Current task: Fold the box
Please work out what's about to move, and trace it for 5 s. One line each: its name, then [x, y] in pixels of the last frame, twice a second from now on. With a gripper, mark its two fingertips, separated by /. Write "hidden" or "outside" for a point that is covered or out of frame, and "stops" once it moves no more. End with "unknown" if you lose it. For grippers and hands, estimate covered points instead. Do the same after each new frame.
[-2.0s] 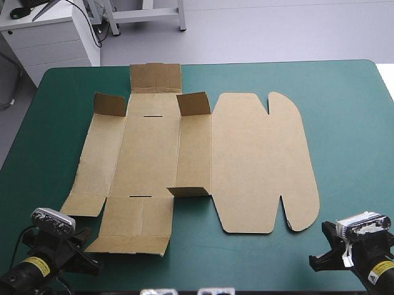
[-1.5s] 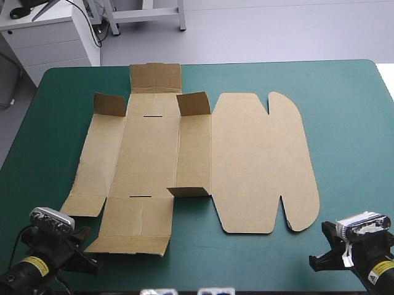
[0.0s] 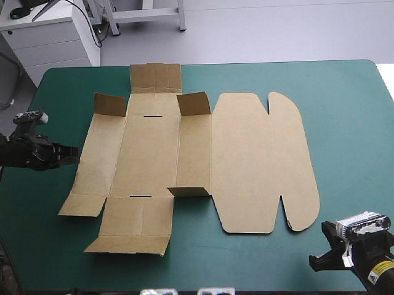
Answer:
brown cardboard box: [192, 160] [192, 160] [192, 160] [192, 160] [193, 160] [195, 160] [199, 160] [208, 153] [225, 142] [231, 156] [238, 171]
left gripper: [78, 152]/[77, 159] [72, 157]/[70, 168] [81, 169]/[76, 176] [86, 176]/[79, 181] [96, 175]/[87, 181] [112, 172]/[100, 178] [110, 175]/[106, 177] [117, 160]/[115, 161] [137, 125]/[135, 126] [156, 116]/[155, 115] [176, 106]/[175, 105]

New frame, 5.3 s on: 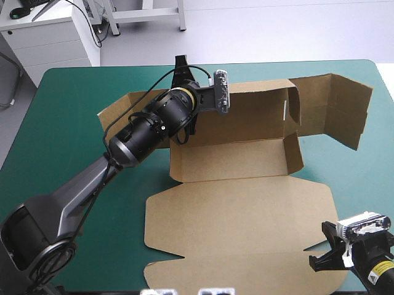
brown cardboard box: [243, 181] [232, 193] [229, 197] [227, 198] [227, 199] [226, 199] [223, 197] stops
left gripper: [189, 100]/[189, 97] [195, 115]/[195, 113] [195, 120]/[195, 117] [193, 121]/[193, 119] [193, 123]/[193, 120] [192, 123]/[192, 121] stops
right gripper: [324, 223]/[352, 218] [324, 223]/[352, 218] [324, 223]/[352, 218] [324, 223]/[352, 217] [326, 212]/[355, 206] [325, 169]/[356, 163] [295, 114]/[326, 109] [292, 104]/[311, 102] [285, 117]/[299, 116] [284, 124]/[296, 119] [282, 137]/[292, 127]

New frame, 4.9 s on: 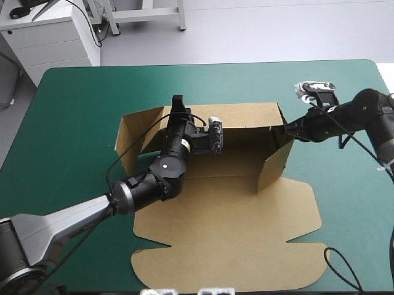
brown cardboard box: [222, 198] [222, 199] [222, 199] [222, 199] [221, 200] [219, 200] [218, 201] [221, 203] [226, 207] [227, 208] [232, 205]
left gripper: [189, 122]/[189, 119] [190, 122]/[190, 119] [191, 122]/[191, 119] [192, 122]/[192, 120] [192, 124]/[192, 121] [191, 125]/[191, 122] [190, 126]/[190, 123] [193, 135]/[195, 122] [197, 155]/[203, 126] [194, 170]/[197, 136] [173, 176]/[161, 135]
right gripper: [283, 130]/[294, 122] [279, 164]/[286, 148] [272, 165]/[288, 155] [263, 160]/[283, 150] [263, 155]/[282, 146] [265, 151]/[280, 144] [272, 148]/[278, 145] [271, 148]/[277, 146] [270, 149]/[276, 147] [271, 149]/[277, 146] [272, 145]/[277, 143]

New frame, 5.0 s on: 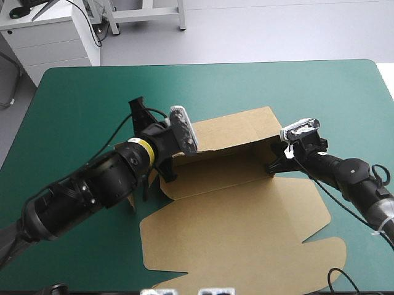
brown cardboard box: [231, 205] [235, 203] [238, 200] [237, 199] [234, 198] [232, 199] [230, 203] [230, 203] [243, 192] [248, 181] [246, 178]
left gripper: [175, 176]/[162, 135] [134, 155]/[127, 123] [94, 133]/[92, 112] [84, 139]/[84, 120] [81, 152]/[81, 133] [79, 159]/[80, 141] [79, 158]/[80, 140] [80, 156]/[80, 138] [67, 150]/[67, 136] [81, 147]/[80, 140] [122, 144]/[122, 141]
right gripper: [272, 146]/[277, 143] [277, 141]/[282, 139] [282, 136]/[287, 134] [279, 131]/[284, 129] [274, 125]/[279, 124] [270, 125]/[282, 123] [271, 135]/[293, 132] [270, 146]/[286, 144] [292, 131]/[301, 129] [308, 117]/[314, 116] [310, 114]/[315, 113]

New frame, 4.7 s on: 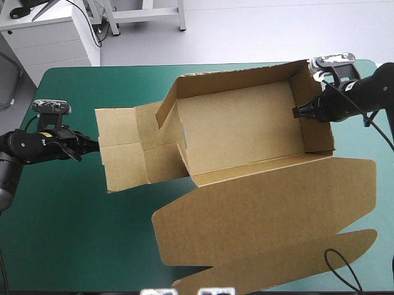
brown cardboard box: [244, 178] [249, 177] [254, 174] [260, 171] [259, 168] [245, 160] [240, 155] [238, 156] [226, 159] [223, 160] [221, 167]
left gripper: [101, 147]/[100, 144] [140, 141]/[140, 138] [157, 134]/[157, 131] [174, 127]/[174, 124] [183, 124]/[182, 121] [185, 115]/[184, 111] [172, 107]/[172, 103] [184, 109]/[184, 104] [180, 104]/[174, 100] [172, 108]/[159, 105] [163, 112]/[158, 111]
right gripper: [310, 115]/[315, 114] [310, 114]/[315, 112] [311, 112]/[317, 111] [312, 110]/[318, 109] [312, 108]/[318, 107] [300, 104]/[306, 103] [296, 102]/[302, 102] [294, 102]/[299, 101] [278, 104]/[284, 104] [274, 105]/[280, 104] [273, 111]/[279, 111]

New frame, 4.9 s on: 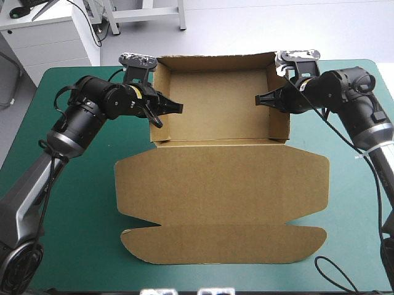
brown cardboard box: [222, 161] [218, 196] [218, 198] [223, 202] [223, 202] [223, 202] [223, 202] [223, 202] [235, 193] [285, 170] [330, 162]
left gripper: [162, 108]/[157, 106] [167, 130]/[163, 129] [170, 137]/[164, 134] [171, 143]/[158, 137] [151, 130]/[135, 120] [126, 134]/[109, 121] [103, 202]/[88, 183] [94, 245]/[81, 223] [97, 248]/[86, 226] [98, 244]/[88, 223] [98, 242]/[89, 221]
right gripper: [275, 106]/[281, 106] [265, 134]/[270, 133] [262, 139]/[270, 138] [260, 148]/[280, 145] [267, 137]/[288, 132] [271, 132]/[292, 125] [263, 137]/[287, 131] [258, 144]/[277, 140] [268, 139]/[278, 136] [328, 120]/[334, 119] outside

